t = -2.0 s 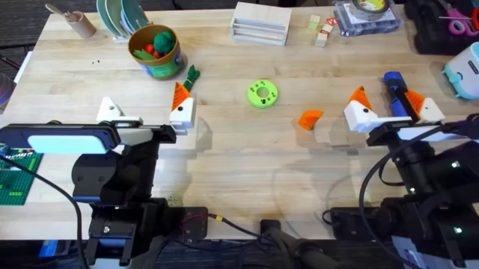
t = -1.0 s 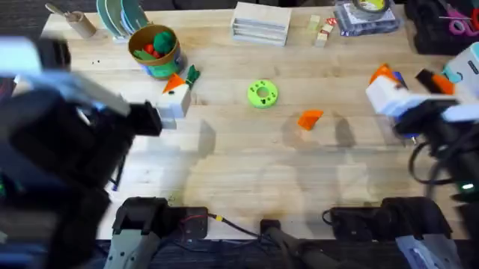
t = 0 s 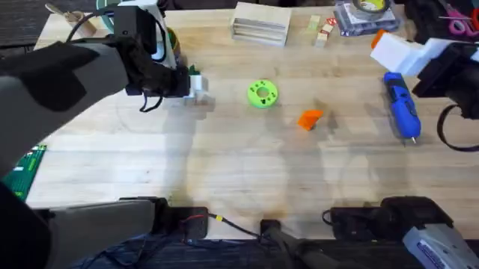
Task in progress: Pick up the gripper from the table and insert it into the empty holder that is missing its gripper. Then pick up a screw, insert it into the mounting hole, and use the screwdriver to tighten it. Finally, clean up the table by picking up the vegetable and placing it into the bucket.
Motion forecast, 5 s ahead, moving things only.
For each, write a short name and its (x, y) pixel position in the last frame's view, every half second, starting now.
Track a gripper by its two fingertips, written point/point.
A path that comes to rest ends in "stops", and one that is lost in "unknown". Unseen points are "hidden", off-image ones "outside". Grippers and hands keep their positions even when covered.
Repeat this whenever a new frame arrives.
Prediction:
left gripper: (127, 84)/(191, 81) (118, 79)/(188, 77) (86, 65)/(185, 61) (80, 60)/(189, 59) (69, 26)/(181, 25) (62, 17)/(171, 13) (87, 64)/(180, 58) (110, 82)/(190, 77) (128, 90)/(199, 87) (138, 93)/(205, 93) (140, 93)/(207, 94)

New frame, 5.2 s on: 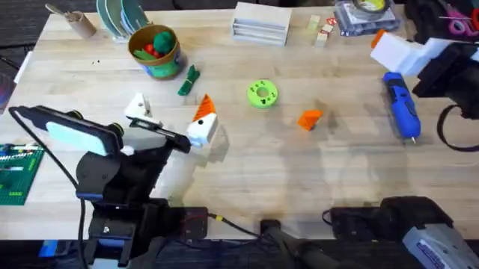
orange gripper finger: (310, 119) (310, 119) (310, 119) (310, 119) (310, 119) (310, 119) (309, 118) (308, 117) (293, 102) (272, 98) (244, 121)
left gripper: (140, 93)/(207, 94) (147, 93)/(214, 97) (197, 103)/(250, 145) (208, 109)/(254, 161) stops
right gripper: (381, 31)/(415, 42) (381, 31)/(415, 42) (372, 43)/(406, 50) (331, 94)/(363, 87) (305, 125)/(338, 108) (304, 125)/(332, 107) (307, 121)/(324, 110) (311, 117)/(317, 113) (297, 100)/(301, 102) (276, 95)/(278, 103) (249, 116)/(250, 126)

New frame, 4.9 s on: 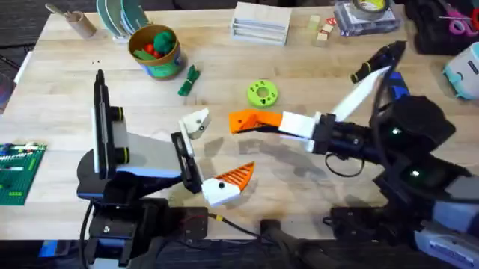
orange gripper finger: (247, 121) (234, 120) (226, 125) (211, 122) (204, 117) (204, 117) (205, 119) (209, 122) (214, 126) (219, 131) (219, 131)
left gripper: (208, 110)/(254, 161) (208, 110)/(254, 161) (208, 110)/(254, 161) (207, 108)/(254, 159) (195, 103)/(248, 145) (198, 105)/(250, 149) (201, 106)/(251, 152) (210, 111)/(252, 159) (226, 122)/(255, 168) (243, 132)/(257, 178) (243, 132)/(257, 178)
right gripper: (251, 116)/(252, 126) (240, 116)/(242, 126) (233, 120)/(234, 131) (218, 117)/(219, 127) (204, 110)/(205, 120) (204, 110)/(206, 121) (204, 111)/(206, 122) (211, 103)/(216, 113) (227, 80)/(240, 91) (244, 57)/(263, 68) (246, 76)/(268, 77)

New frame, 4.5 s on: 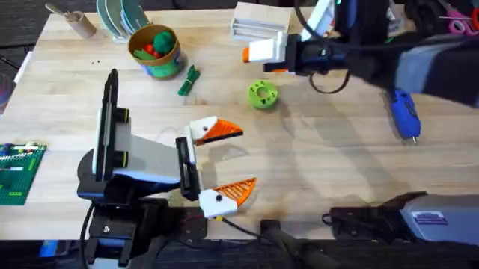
right gripper: (244, 57)/(263, 68) (246, 76)/(268, 77) (248, 95)/(273, 85) (251, 104)/(274, 90) (254, 106)/(273, 93) (256, 106)/(271, 95) (258, 106)/(270, 96) (261, 104)/(267, 99) (263, 102)/(266, 100) (260, 97)/(263, 95) (248, 83)/(251, 80)

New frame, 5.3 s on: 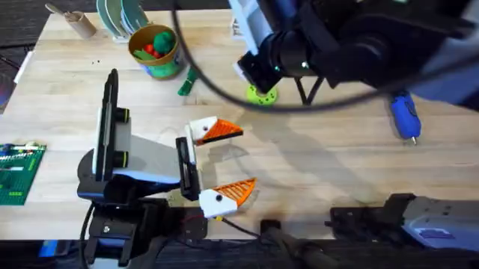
right gripper: (241, 74)/(244, 72) (207, 92)/(210, 90) (197, 120)/(200, 118) (196, 128)/(199, 126) (197, 128)/(200, 126) (199, 129)/(202, 127) (201, 130)/(204, 128) (203, 130)/(206, 128) (203, 130)/(206, 128) (203, 130)/(206, 128) (198, 125)/(212, 116)

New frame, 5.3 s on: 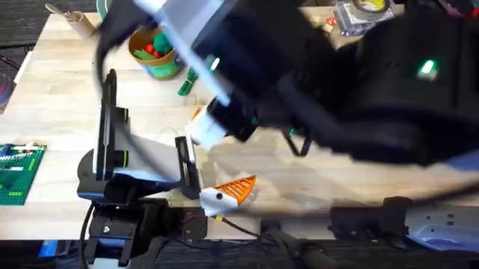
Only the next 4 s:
orange gripper finger: hidden (219, 131) (223, 147) (226, 150) stops
small black screw: hidden (204, 129) (208, 145) (209, 149) stops
left gripper: (242, 131)/(256, 176) (242, 132)/(254, 173) (247, 147)/(250, 156) stops
right gripper: (195, 122)/(216, 108) (244, 70)/(271, 54) (325, 60)/(357, 48) (410, 64)/(446, 58) (379, 95)/(415, 93) (378, 92)/(412, 87) (379, 94)/(409, 89) (382, 93)/(406, 89) (384, 94)/(404, 91)

